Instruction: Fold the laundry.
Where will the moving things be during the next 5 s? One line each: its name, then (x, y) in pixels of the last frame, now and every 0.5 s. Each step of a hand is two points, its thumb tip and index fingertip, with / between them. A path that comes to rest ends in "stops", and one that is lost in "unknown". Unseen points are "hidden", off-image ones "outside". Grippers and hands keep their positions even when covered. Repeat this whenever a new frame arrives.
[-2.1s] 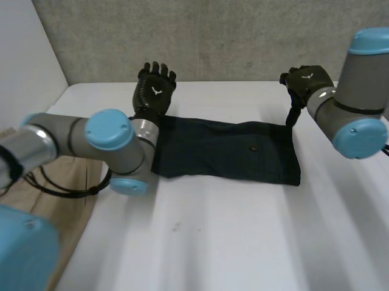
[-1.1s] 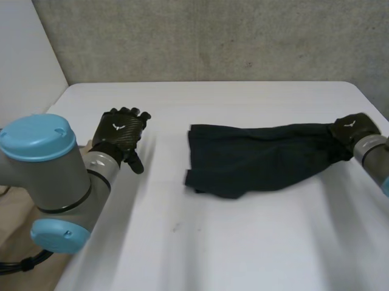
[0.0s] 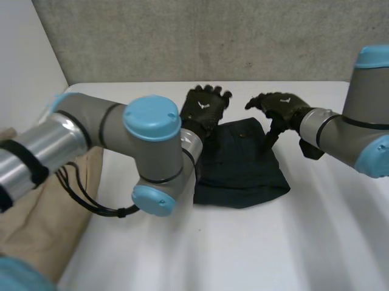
dark navy shorts: (236, 166) (236, 166) (236, 166) (236, 166) (230, 162) (280, 128) (333, 126) (344, 127) stops
left robot hand: (216, 141)/(230, 94) (211, 172)/(219, 125) (185, 167)/(197, 110) (152, 196)/(157, 136) (152, 196)/(157, 136) (150, 198)/(154, 139) (150, 200)/(154, 142) (118, 187)/(120, 129) (79, 171)/(78, 112) (31, 167)/(31, 125) (23, 159)/(25, 143)
right robot hand: (264, 150)/(247, 107) (261, 166)/(244, 125) (296, 168)/(288, 124) (283, 201)/(275, 158) (263, 183)/(259, 156) (312, 121)/(308, 99) (366, 126)/(361, 105) (322, 153)/(306, 122) (253, 182)/(223, 137) (220, 224)/(184, 174) (225, 234)/(189, 185)

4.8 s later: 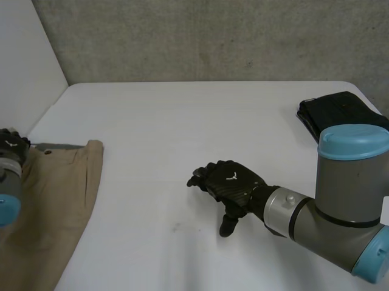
khaki shorts: (41, 209) (41, 209) (44, 198) (60, 190) (97, 188) (134, 185) (175, 72) (187, 118) (198, 152) (198, 152) (200, 144)
left robot hand: (24, 161)/(27, 141) (21, 156)/(22, 145) (60, 125)/(59, 109) (90, 117)/(90, 96) (105, 144)/(111, 118) (120, 170)/(132, 140) (77, 59)/(87, 27) (101, 80)/(111, 42) (140, 118)/(146, 64) (118, 204)/(131, 161) (123, 193)/(134, 158)
right robot hand: (224, 234)/(188, 184) (225, 235)/(190, 186) (241, 212)/(213, 162) (247, 195)/(225, 147) (239, 189)/(220, 145) (230, 183)/(215, 144) (249, 58)/(238, 21) (275, 61)/(255, 24) (267, 106)/(251, 62) (254, 212)/(230, 169) (267, 191)/(248, 158)

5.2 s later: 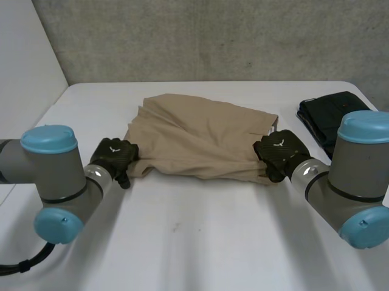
khaki shorts: (201, 141) (199, 144) (195, 163) (201, 162) (208, 158) (210, 157) (210, 157) (213, 154) (218, 156) (222, 158) (228, 158)
left robot hand: (126, 186)/(136, 153) (114, 168)/(128, 140) (89, 159)/(109, 124) (142, 122)/(151, 97) (162, 113)/(169, 92) (167, 112)/(173, 91) (166, 110)/(172, 89) (169, 110)/(174, 90) (167, 111)/(175, 77) (158, 123)/(168, 76) (149, 143)/(159, 91)
right robot hand: (274, 178)/(257, 149) (285, 168)/(266, 139) (311, 157)/(289, 128) (303, 159)/(285, 133) (302, 141)/(289, 106) (280, 145)/(275, 120) (275, 151)/(271, 137) (283, 147)/(280, 135) (302, 143)/(296, 115) (312, 143)/(303, 106) (317, 146)/(303, 114)

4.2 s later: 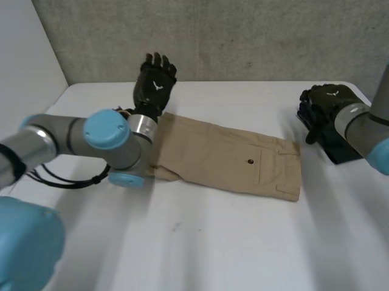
khaki shorts: (219, 158) (224, 158) (230, 158) (229, 159) (201, 162) (195, 163) stops
left robot hand: (163, 111)/(174, 68) (154, 131)/(165, 82) (145, 151)/(155, 96) (135, 163)/(143, 104) (118, 142)/(121, 82) (138, 126)/(147, 66) (155, 145)/(168, 89) (163, 166)/(178, 111) (141, 183)/(149, 123) (144, 188)/(153, 127) (160, 185)/(179, 121)
right robot hand: (309, 141)/(302, 102) (314, 145)/(303, 109) (318, 148)/(304, 117) (302, 152)/(282, 123) (203, 161)/(171, 125) (211, 141)/(197, 88) (224, 147)/(209, 97) (235, 160)/(220, 113) (239, 194)/(219, 150) (227, 195)/(207, 158) (228, 186)/(207, 156)

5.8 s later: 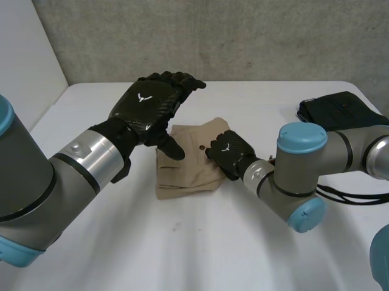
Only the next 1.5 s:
khaki shorts: (195, 160) (279, 101) (337, 110) (338, 113)
left robot hand: (181, 156)/(204, 85) (175, 162)/(196, 92) (176, 167)/(198, 97) (185, 144)/(207, 69)
right robot hand: (231, 178)/(208, 153) (306, 93)/(289, 66) (379, 121)/(371, 100) outside

